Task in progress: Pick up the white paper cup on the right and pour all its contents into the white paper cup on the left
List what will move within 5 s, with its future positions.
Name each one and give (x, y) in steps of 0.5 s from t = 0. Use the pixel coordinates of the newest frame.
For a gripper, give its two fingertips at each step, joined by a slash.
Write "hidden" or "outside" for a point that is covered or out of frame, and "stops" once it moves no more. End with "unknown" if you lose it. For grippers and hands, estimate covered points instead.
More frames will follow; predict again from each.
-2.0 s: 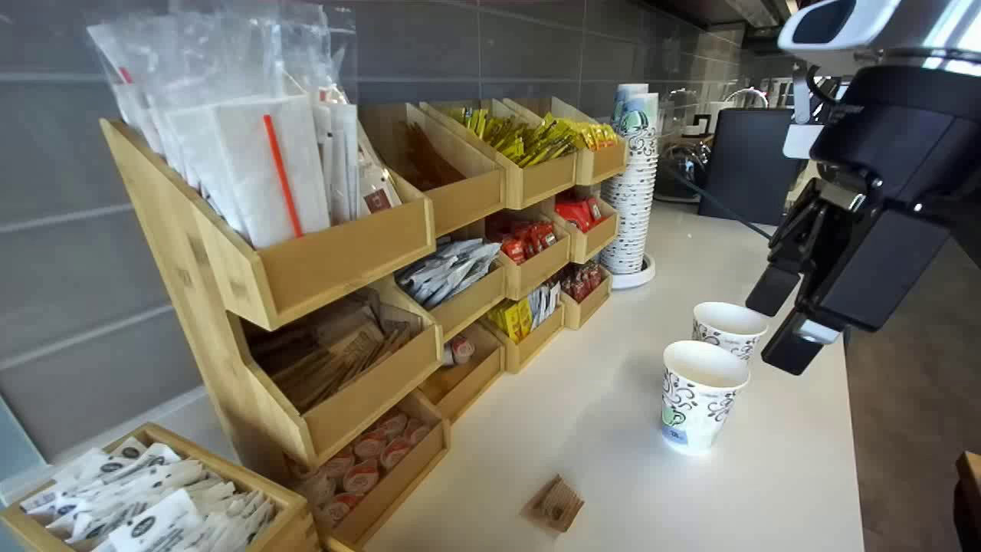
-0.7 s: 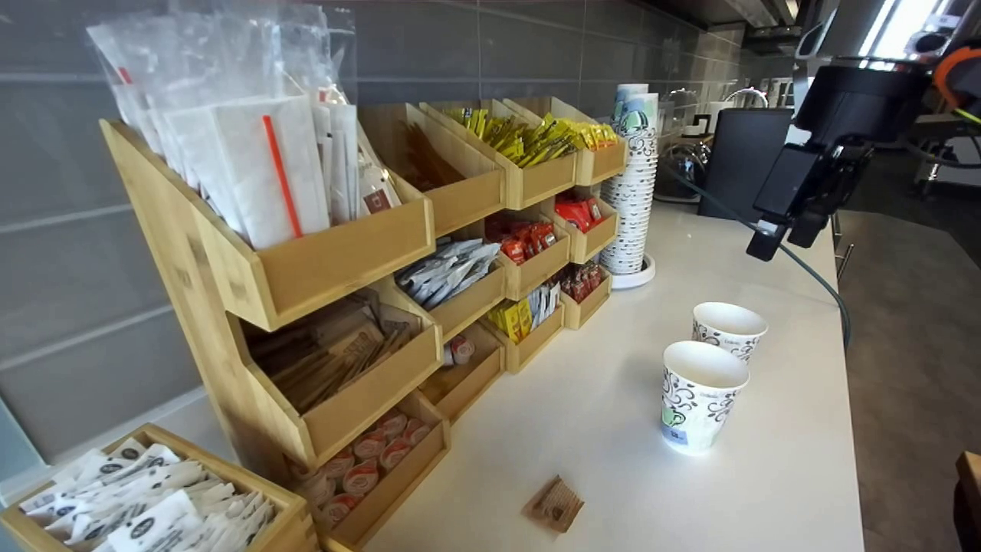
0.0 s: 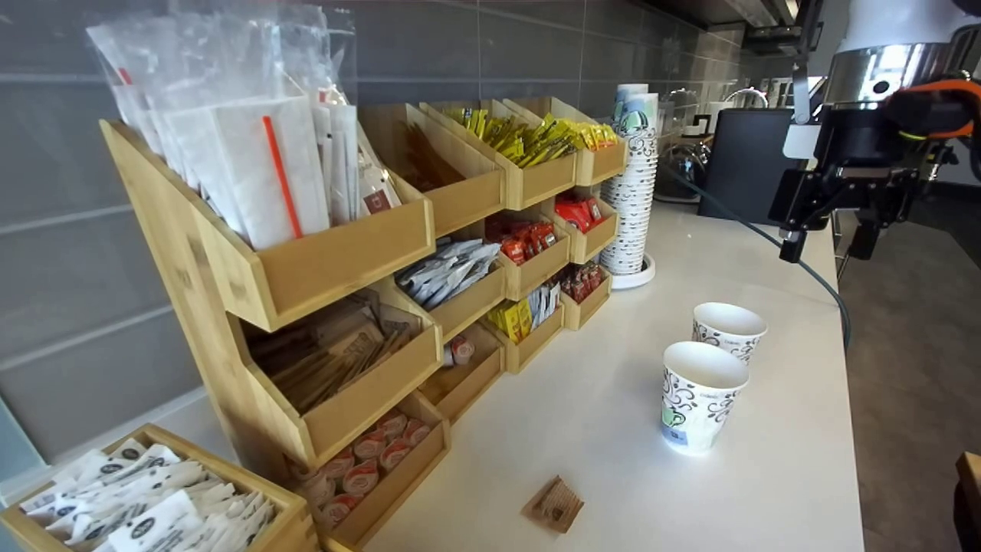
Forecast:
gripper: (857, 256)/(791, 259) (857, 260)/(790, 263) (850, 278)/(782, 268) (827, 296)/(760, 280) (814, 316)/(746, 301) (813, 314)/(746, 299) (814, 319)/(746, 304) (802, 334)/(734, 317) (782, 344)/(716, 326) (762, 353)/(698, 334) (764, 363)/(699, 345)

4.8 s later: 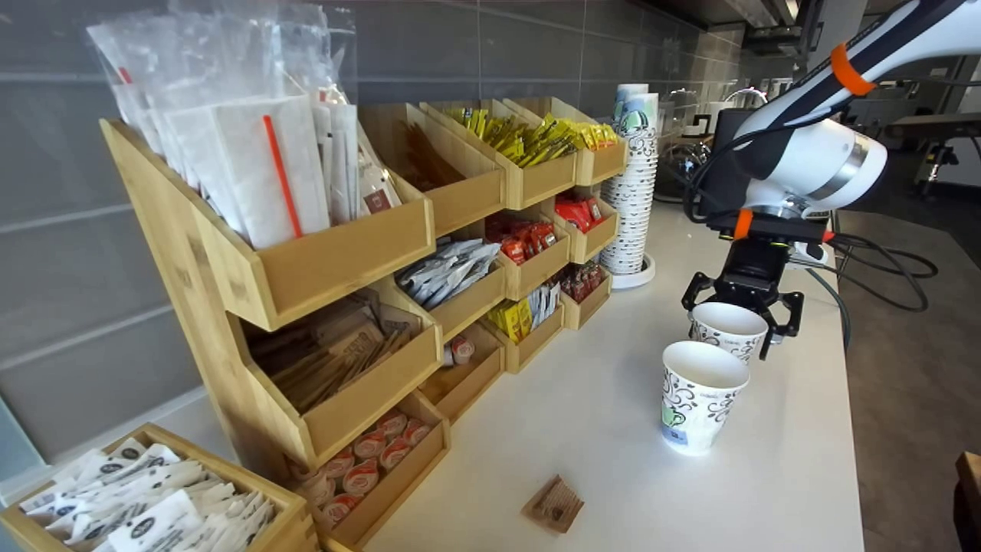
white patterned paper cup: (722, 347) (722, 347) (722, 347) (722, 347) (722, 347) (722, 347) (725, 347) (726, 342) (728, 322) (719, 295) (712, 285)
gripper: (762, 359)/(698, 341) (760, 364)/(695, 346) (753, 369)/(690, 349) (757, 380)/(692, 360) (758, 387)/(693, 366) (759, 391)/(694, 369) (745, 393)/(697, 376) (742, 391)/(697, 374) (740, 360)/(696, 344) (728, 330)/(683, 316) (715, 315)/(671, 302)

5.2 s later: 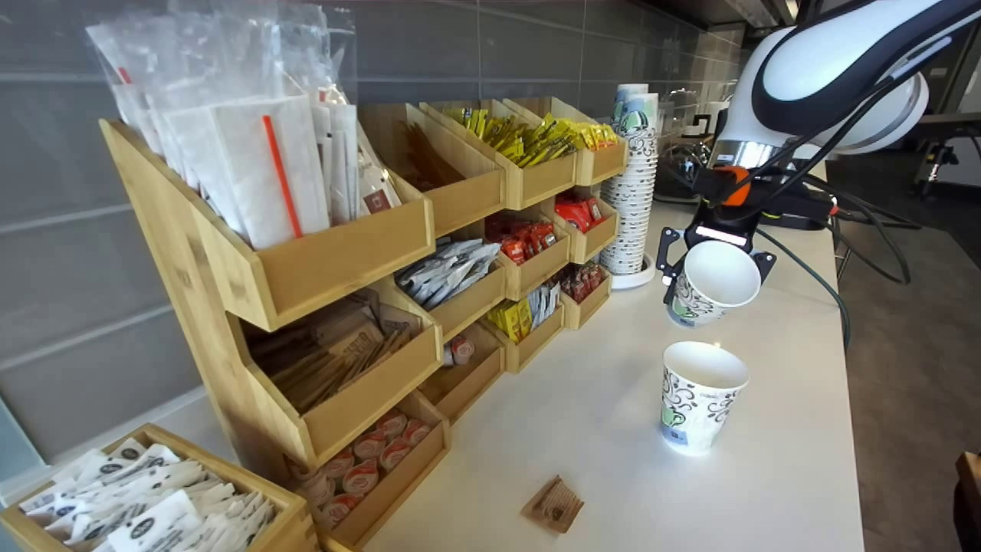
white patterned paper cup: (711, 284) (698, 295) (691, 286) (688, 275) (695, 276) (711, 283) (715, 290) (711, 293) (705, 295) (701, 302) (703, 306)
gripper: (714, 317)/(670, 304) (694, 321)/(648, 315) (682, 297)/(639, 296) (676, 276)/(633, 277) (682, 270)/(637, 271) (699, 272)/(653, 275) (705, 273)/(659, 276) (700, 271)/(654, 273) (692, 271)/(647, 275) (689, 280)/(643, 283) (691, 282)/(645, 285)

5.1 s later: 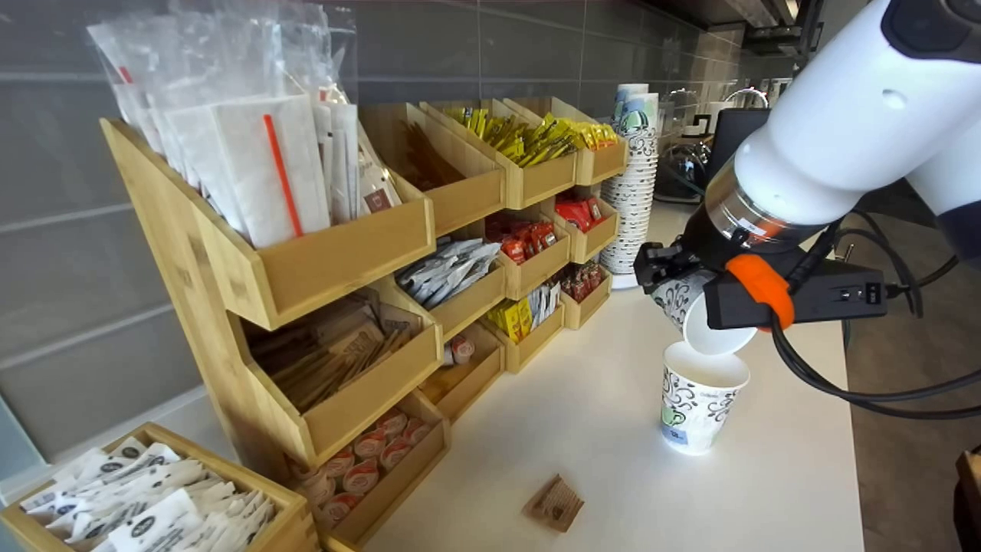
white patterned paper cup: (704, 307) (707, 307) (705, 305) (705, 302) (705, 299) (705, 296) (705, 292) (704, 284) (701, 279) (698, 275) (693, 270)
gripper: (692, 282)/(646, 286) (700, 276)/(653, 283) (699, 266)/(651, 275) (702, 264)/(653, 274) (705, 261)/(656, 273) (702, 259)/(653, 271) (703, 252)/(654, 265) (703, 245)/(653, 258) (702, 238)/(651, 252) (700, 236)/(650, 251) (699, 231)/(648, 243)

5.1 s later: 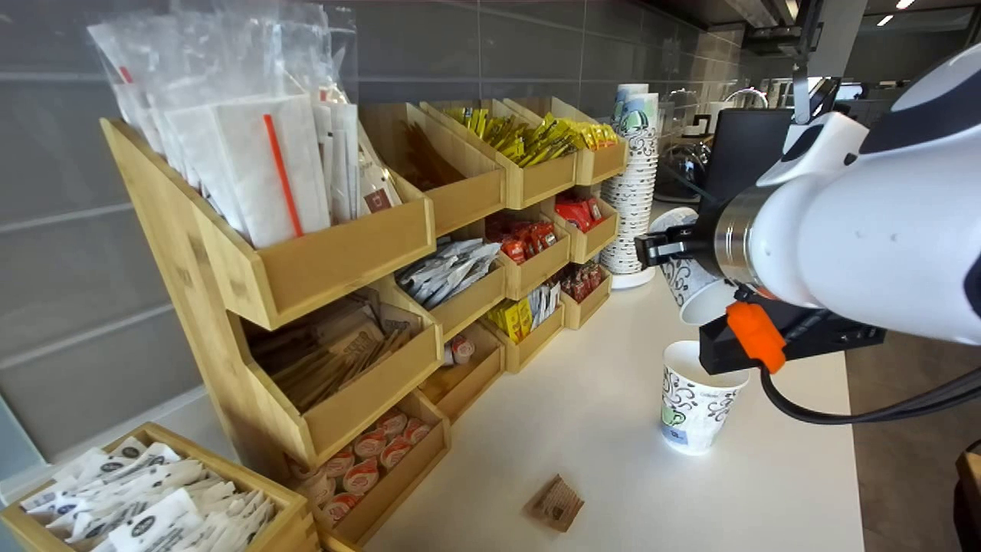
white patterned paper cup: (691, 268) (689, 260) (697, 260) (709, 263) (722, 266) (740, 274) (750, 281) (751, 284) (759, 295) (766, 312) (761, 335)
gripper: (698, 230)/(647, 240) (692, 225)/(643, 225) (699, 236)/(653, 226) (702, 239)/(655, 228) (724, 269)/(680, 252) (746, 305)/(702, 283) (759, 322)/(716, 297) (761, 325)/(718, 300) (768, 338)/(725, 314) (777, 356)/(733, 332) (771, 386)/(727, 361)

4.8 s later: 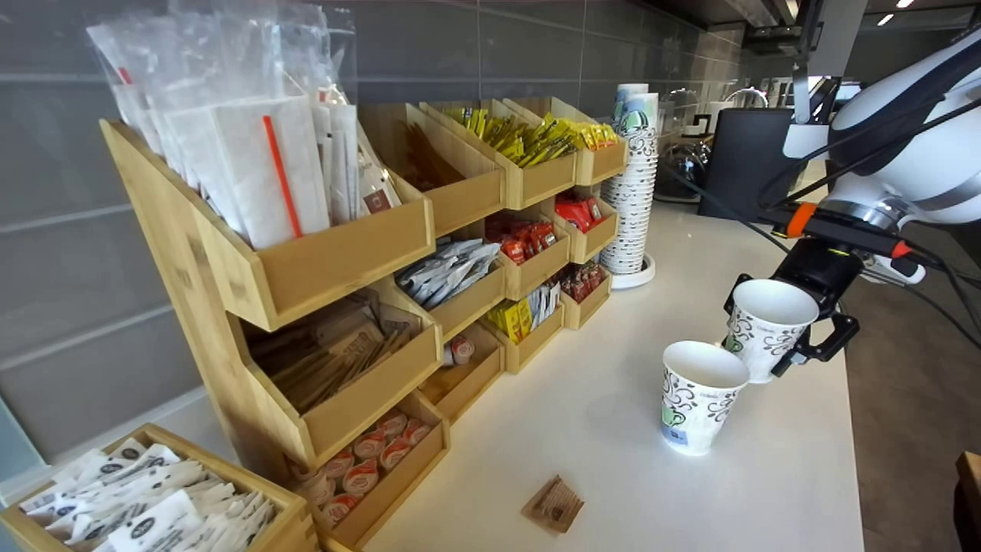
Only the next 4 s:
white patterned paper cup: (765, 328) (755, 344) (747, 348) (738, 351) (731, 343) (729, 339) (742, 347) stops
gripper: (775, 375)/(730, 350) (766, 391)/(724, 366) (759, 396)/(721, 373) (754, 400)/(713, 374) (755, 386)/(706, 354) (761, 372)/(713, 343) (769, 376)/(718, 347) (784, 360)/(731, 332) (803, 302)/(744, 277)

